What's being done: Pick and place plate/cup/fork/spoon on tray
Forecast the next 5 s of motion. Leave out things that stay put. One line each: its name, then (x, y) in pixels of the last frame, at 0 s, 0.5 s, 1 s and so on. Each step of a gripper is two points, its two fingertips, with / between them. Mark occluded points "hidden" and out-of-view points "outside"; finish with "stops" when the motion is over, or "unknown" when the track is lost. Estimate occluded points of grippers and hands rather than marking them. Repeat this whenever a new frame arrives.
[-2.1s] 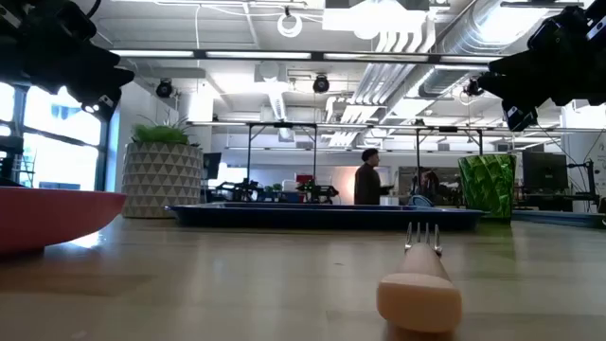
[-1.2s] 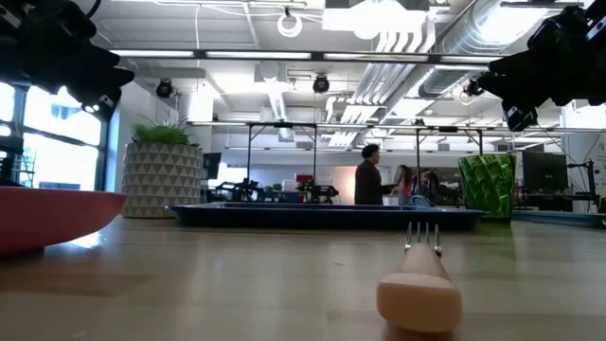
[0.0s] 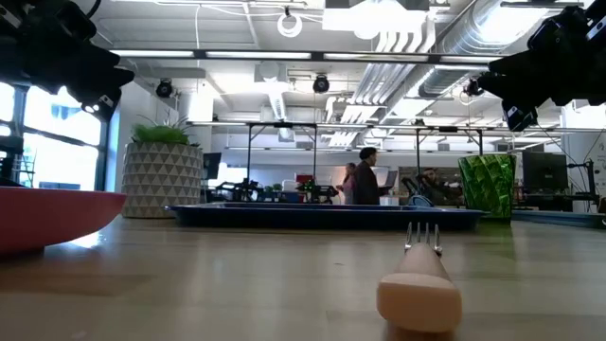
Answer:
robot's right gripper: (491, 66)/(480, 80) (491, 66)/(480, 80) (491, 66)/(480, 80) (489, 63)/(479, 78) (483, 19)/(476, 36) outside outside/(490, 7) (495, 59)/(503, 67) (474, 91)/(485, 95) (463, 114)/(479, 120) (453, 146)/(468, 149)

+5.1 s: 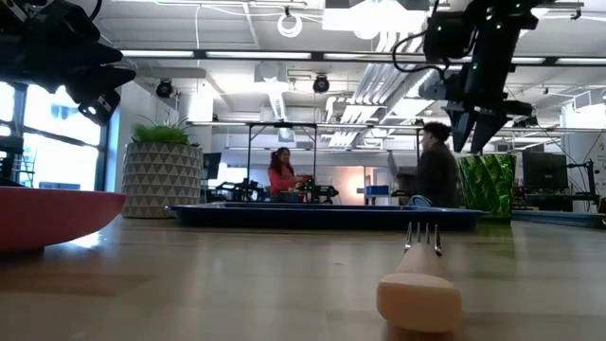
green textured cup: (488, 189) (490, 188) (492, 188) (483, 176) (455, 140) (425, 117) (405, 137) (401, 171) (398, 179) (401, 185) (400, 187)
robot's left gripper: (133, 74)/(122, 58) (133, 74)/(122, 58) (133, 74)/(122, 58) (133, 74)/(122, 58) (133, 74)/(122, 58) (142, 80)/(134, 66) stops
robot's right gripper: (454, 152)/(469, 155) (458, 172)/(472, 172) (464, 173)/(466, 174) (463, 168)/(463, 168) (428, 114)/(428, 114) (408, 85)/(408, 85) (393, 122)/(393, 122) (385, 156)/(385, 156) (382, 163)/(382, 163) (383, 174)/(383, 174) (381, 174)/(384, 174)

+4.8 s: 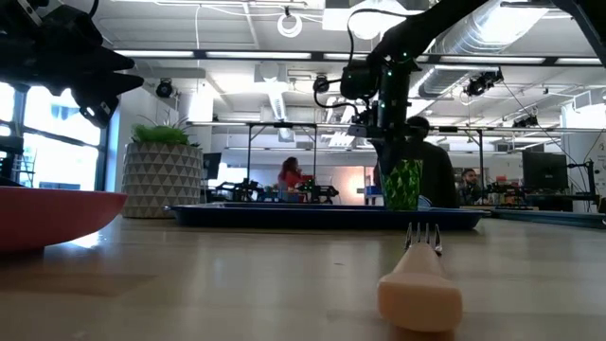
robot's left gripper: (143, 80)/(134, 66) (143, 80)/(134, 66) (143, 80)/(134, 66) (143, 80)/(134, 66) (149, 42)/(142, 24) (144, 0)/outside (152, 12)/outside (161, 38)/(150, 28) (141, 90)/(126, 84) (119, 127)/(98, 121) (88, 162)/(62, 157)
robot's right gripper: (383, 174)/(383, 174) (379, 174)/(386, 174) (378, 161)/(387, 161) (375, 128)/(385, 131) (358, 69)/(367, 76) (336, 22)/(344, 33) (331, 3)/(338, 15) stops

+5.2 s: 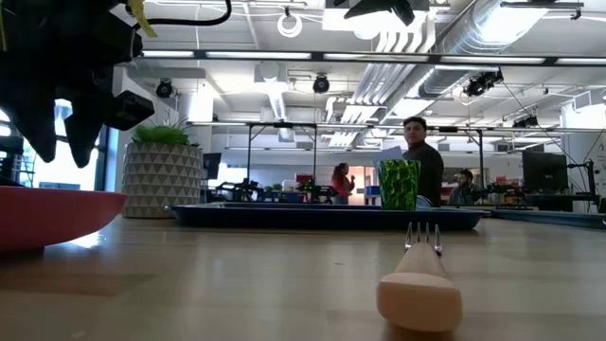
red plate: (19, 219) (19, 219) (26, 179) (29, 183) (31, 190) (61, 195) (160, 165) (264, 126) (298, 120) (311, 152) (312, 178)
robot's left gripper: (81, 165)/(53, 160) (86, 193)/(59, 193) (87, 223)/(61, 226) (69, 223)/(64, 223) (87, 195)/(87, 195) (133, 182)/(133, 182) (197, 164)/(197, 164) (239, 124)/(239, 124) (257, 115)/(257, 115) (268, 140)/(268, 140) (266, 167)/(266, 167)
robot's right gripper: (335, 3)/(342, 15) (335, 3)/(342, 16) (336, 5)/(343, 17) (336, 5)/(343, 17) (336, 4)/(343, 17) (335, 3)/(342, 16) (335, 4)/(343, 16) (341, 11)/(349, 21) (352, 29)/(361, 36) (361, 37)/(369, 43) (366, 44)/(374, 50)

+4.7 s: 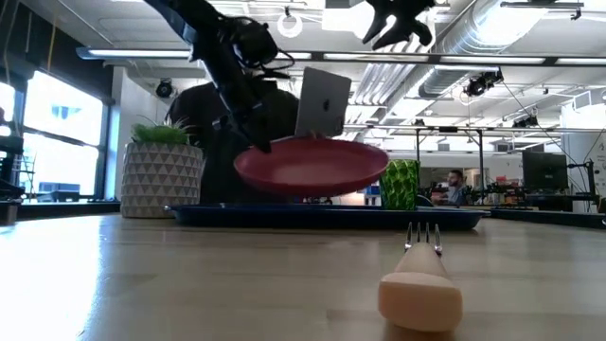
red plate: (312, 167) (312, 189) (318, 195) (319, 199) (321, 201) stops
robot's left gripper: (269, 153)/(269, 153) (265, 177)/(265, 177) (268, 188)/(268, 188) (266, 194)/(266, 194) (266, 194)/(267, 194) (265, 194)/(267, 194) (267, 160)/(269, 159) (267, 102)/(268, 101) (260, 85)/(261, 84) stops
robot's right gripper: (363, 41)/(371, 47) (367, 46)/(375, 51) (367, 46)/(375, 52) (368, 47)/(375, 52) (369, 50)/(377, 55) (371, 54)/(379, 59) (366, 51)/(374, 58) (378, 50)/(388, 60) (424, 35)/(440, 45) (489, 35)/(512, 43) outside

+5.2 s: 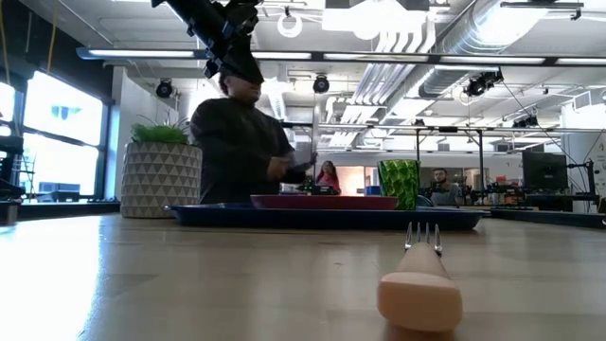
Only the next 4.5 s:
spoon with wooden handle: hidden hidden hidden hidden hidden (602, 226) (601, 223) (596, 204) (591, 186) (511, 140)
robot's left gripper: (261, 84)/(262, 83) (261, 84)/(262, 83) (262, 84)/(263, 82) (262, 84)/(263, 83) (262, 84)/(263, 83) (262, 84)/(263, 83) (262, 84)/(263, 83) (257, 89)/(258, 88) (252, 93)/(253, 92) (230, 105)/(231, 105)
robot's right gripper: outside outside outside outside outside outside outside outside outside (527, 147)/(533, 149)

